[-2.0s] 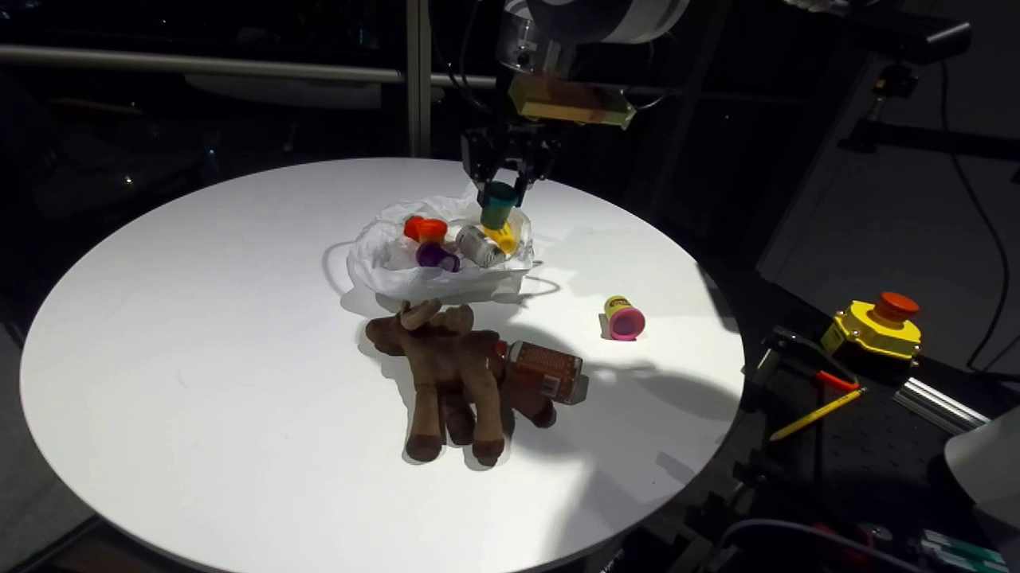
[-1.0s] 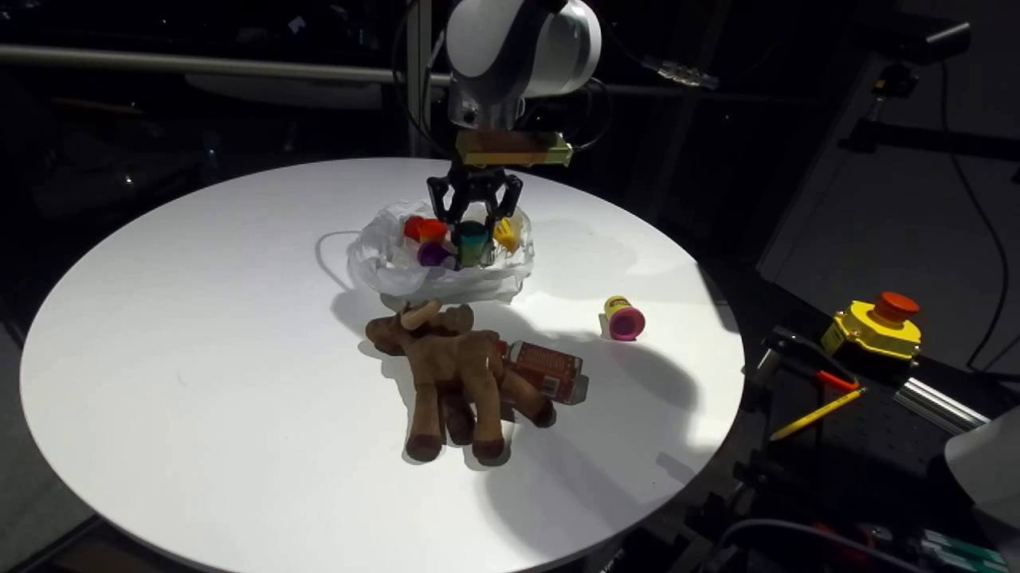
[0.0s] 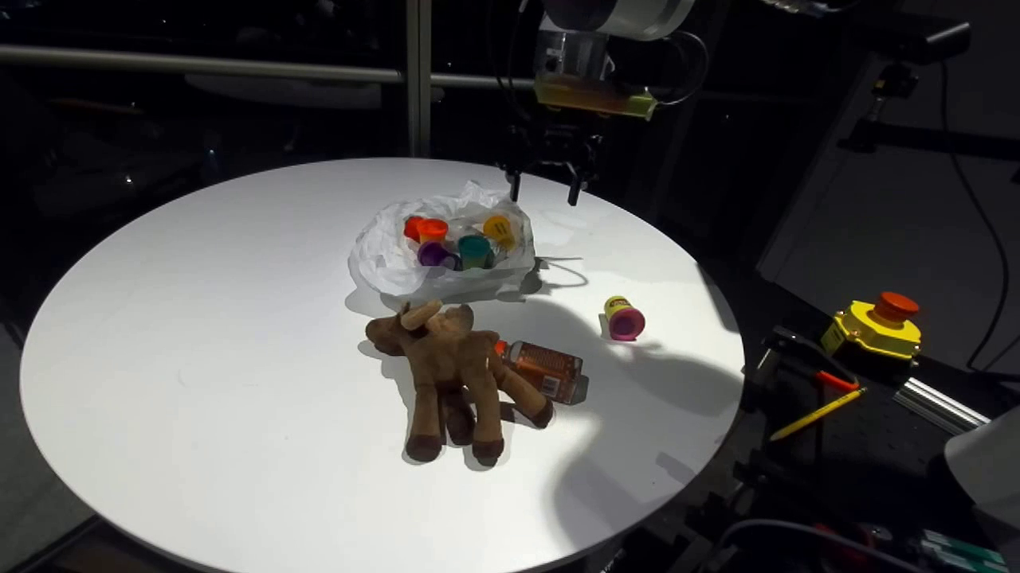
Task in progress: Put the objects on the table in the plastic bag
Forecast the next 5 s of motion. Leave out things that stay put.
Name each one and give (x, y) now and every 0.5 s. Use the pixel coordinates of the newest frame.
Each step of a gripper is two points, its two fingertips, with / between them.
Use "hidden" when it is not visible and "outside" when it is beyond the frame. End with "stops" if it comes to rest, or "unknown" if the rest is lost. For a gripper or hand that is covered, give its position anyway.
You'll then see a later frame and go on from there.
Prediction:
yellow tub with pink lid: (623, 318) (623, 318) (623, 318) (623, 318) (623, 318) (619, 307) (605, 274) (559, 226) (497, 192) (464, 208) (430, 223)
gripper: (569, 204)/(516, 201) (624, 231)/(566, 227) (651, 271)/(592, 265) (670, 298)/(611, 296) (662, 311)/(605, 310) (653, 326)/(607, 325) (638, 312)/(608, 310) (565, 216)/(535, 210) (496, 193)/(467, 185) (471, 207)/(444, 198) (466, 214)/(423, 198)

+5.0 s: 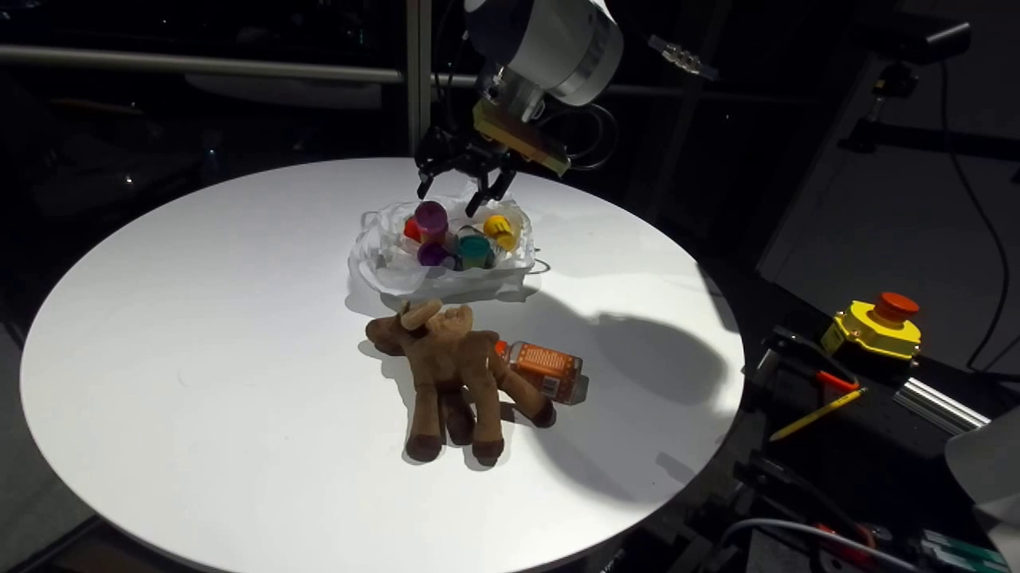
orange-labelled bottle with red cap: (540, 369) (540, 369) (540, 369) (540, 369) (540, 369) (539, 368) (534, 363) (514, 335) (501, 232) (492, 182) (488, 211)
gripper: (466, 214)/(423, 198) (463, 163)/(414, 134) (499, 160)/(444, 130) (567, 258)/(523, 262) (588, 325)/(572, 364) (556, 335)/(554, 386) (548, 361)/(548, 395) (531, 334)/(526, 358) (517, 207)/(505, 221) (508, 184)/(493, 193) (503, 212)/(487, 220)

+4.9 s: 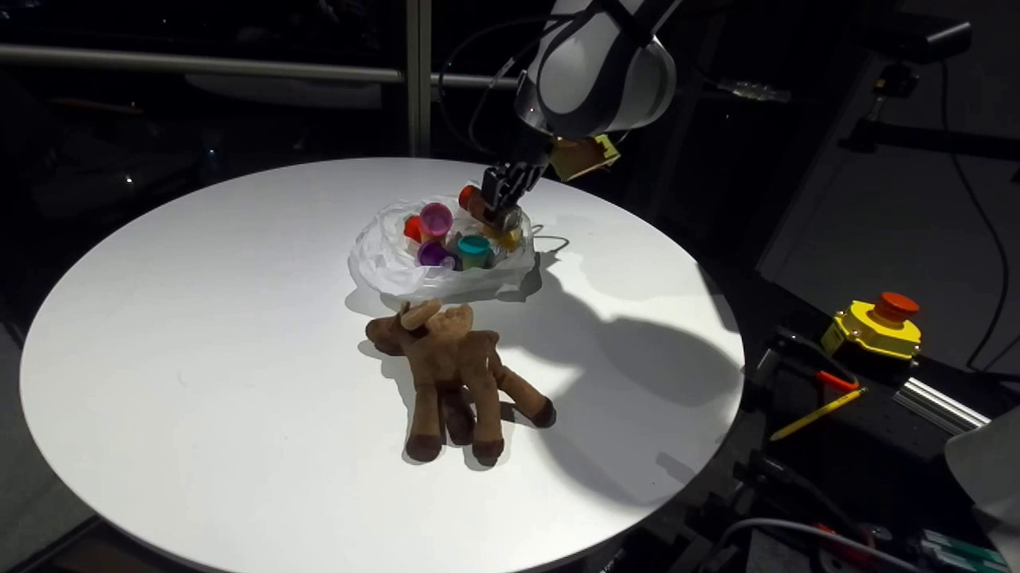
orange-labelled bottle with red cap: (489, 210) (483, 221) (480, 229) (480, 229) (480, 229) hidden hidden (480, 229) hidden (480, 229) (480, 229)
brown plush moose: (457, 376) (457, 376) (457, 376) (457, 376) (457, 376) (457, 376) (457, 376) (457, 360) (456, 313) (442, 181) (466, 122)
gripper: (504, 211)/(489, 218) (491, 212)/(472, 220) (485, 185)/(449, 191) (508, 161)/(462, 159) (514, 230)/(459, 238) (516, 308)/(463, 334) (491, 340)/(442, 373) (470, 357)/(440, 378) (466, 321)/(460, 325) (449, 173)/(443, 172) (476, 92)/(472, 88)

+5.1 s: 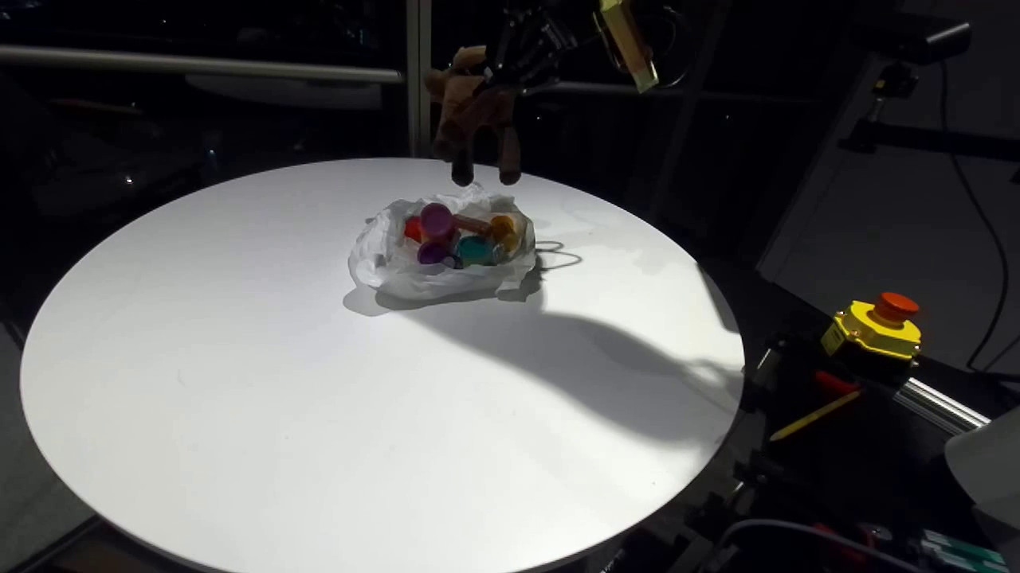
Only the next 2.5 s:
brown plush moose: (475, 113) (474, 157) (473, 201) (475, 207) (476, 213) (477, 218)
gripper: (484, 106)/(479, 102) (491, 161)/(487, 158) (481, 193)/(476, 190) (488, 212)/(471, 203) (512, 170)/(473, 154) (592, 144)/(548, 140)

